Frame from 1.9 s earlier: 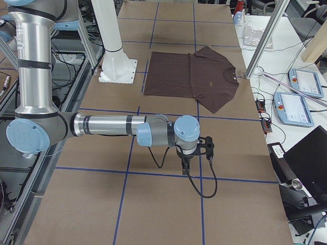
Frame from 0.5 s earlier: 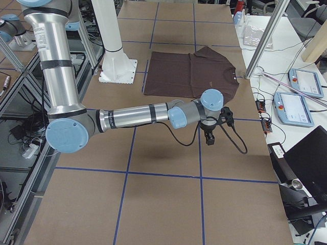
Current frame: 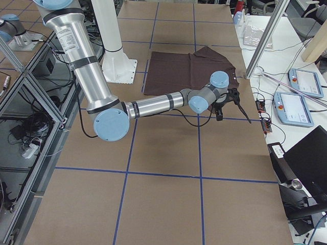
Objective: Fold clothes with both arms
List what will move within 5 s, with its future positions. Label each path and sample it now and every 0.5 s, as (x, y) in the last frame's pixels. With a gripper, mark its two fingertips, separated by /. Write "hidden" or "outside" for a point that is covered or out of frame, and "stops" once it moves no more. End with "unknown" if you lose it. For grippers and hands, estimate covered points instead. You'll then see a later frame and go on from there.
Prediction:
robot's left gripper: outside outside outside outside outside outside outside outside outside (210, 5)/(208, 10) (208, 27)/(208, 31)
robot's right gripper: (215, 106)/(218, 120) (218, 102)/(220, 114) (216, 103)/(217, 114) (214, 105)/(216, 115) (214, 108)/(215, 114) (215, 109)/(215, 110) (218, 95)/(218, 96) (215, 77)/(215, 78) (209, 77)/(210, 78) (210, 72)/(212, 80) (207, 77)/(209, 88)

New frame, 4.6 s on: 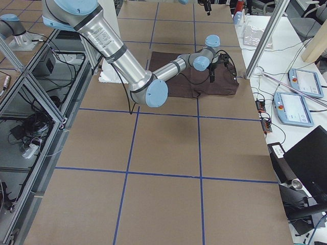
robot's left gripper: (210, 11)/(208, 15) (209, 30)/(209, 35) (210, 36)/(211, 42) (210, 36)/(210, 42) (209, 36)/(210, 41) (208, 38)/(208, 43) (206, 41)/(207, 47) (206, 43)/(207, 48) (206, 44)/(207, 49) (207, 47)/(208, 48) (209, 47)/(209, 47)
robot's right gripper: (210, 72)/(211, 82) (207, 79)/(208, 90) (206, 80)/(207, 91) (206, 82)/(207, 93) (208, 89)/(210, 100) stops

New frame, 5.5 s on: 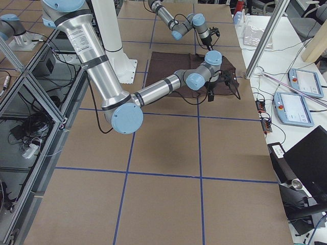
robot's left gripper: (212, 54)/(212, 55) (212, 63)/(212, 63) (210, 61)/(211, 63) (196, 48)/(197, 53) (188, 36)/(187, 41) (187, 35)/(186, 40) stops
robot's right gripper: (207, 89)/(209, 101) (207, 90)/(209, 101) (206, 90)/(208, 102) (188, 92)/(187, 103) (163, 86)/(161, 96) (151, 84)/(147, 93) (149, 87)/(145, 96) (147, 88)/(144, 96) (146, 91)/(144, 95) (145, 93)/(144, 93) (147, 88)/(147, 88)

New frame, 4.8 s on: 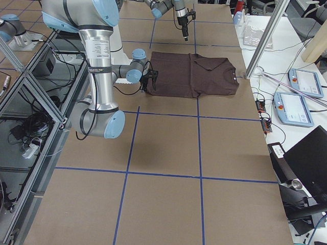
dark brown T-shirt: (191, 76) (191, 76) (191, 76) (191, 76) (191, 75) (191, 75) (191, 75) (186, 74) (181, 72) (179, 71) (182, 73)
robot's left gripper: (187, 36)/(186, 41) (176, 38)/(177, 43) (160, 43)/(161, 48) (155, 47)/(157, 52) (155, 48)/(156, 54) (154, 49)/(155, 55) (154, 52)/(155, 54) (154, 52)/(154, 52) (147, 45)/(147, 45) (138, 43)/(138, 43) (144, 43)/(144, 43)
robot's right gripper: (145, 91)/(145, 91) (147, 85)/(147, 85) (148, 84)/(148, 84) (148, 84)/(148, 84) (148, 84)/(148, 84) (149, 84)/(148, 84) (149, 84)/(149, 84) (149, 84)/(149, 84) (144, 81)/(144, 82) (132, 77)/(132, 77) (144, 76)/(144, 76)

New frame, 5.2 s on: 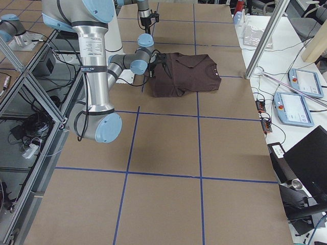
dark brown T-shirt: (183, 73) (187, 72) (192, 71) (195, 71) stops
robot's left gripper: (150, 41)/(150, 42) (169, 41)/(169, 41) (188, 40)/(188, 41) (200, 41)/(200, 41) (203, 42)/(203, 43) (205, 44)/(205, 44) (206, 45)/(206, 45) (206, 43)/(207, 47) (205, 39)/(205, 45) stops
robot's right gripper: (154, 77)/(154, 77) (183, 81)/(183, 81) (198, 81)/(198, 81) (206, 80)/(206, 81) (215, 84)/(215, 85) (218, 83)/(218, 83) (218, 82)/(218, 83) (211, 77)/(212, 86) (191, 83)/(190, 94) (180, 88)/(180, 98) (179, 92)/(179, 95)

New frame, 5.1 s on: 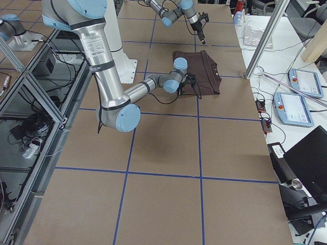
dark brown T-shirt: (197, 73) (193, 75) (181, 81) (169, 88) (165, 89) (165, 89) (165, 89) (166, 89) (170, 86) (179, 79) (187, 77)
robot's left gripper: (204, 38)/(204, 44) (202, 39)/(203, 44) (198, 42)/(198, 46) (183, 47)/(183, 51) (164, 55)/(166, 60) (160, 57)/(163, 63) (160, 61)/(163, 66) (160, 64)/(160, 65) (168, 61)/(168, 61) (189, 56)/(189, 56) (208, 60)/(208, 60)
robot's right gripper: (179, 93)/(179, 94) (174, 92)/(174, 92) (142, 97)/(142, 97) (134, 92)/(135, 96) (149, 80)/(150, 92) (158, 79)/(159, 90) (159, 79)/(160, 90) (160, 79)/(160, 90) (160, 79)/(161, 91) (161, 80)/(162, 92) (163, 78)/(164, 90)

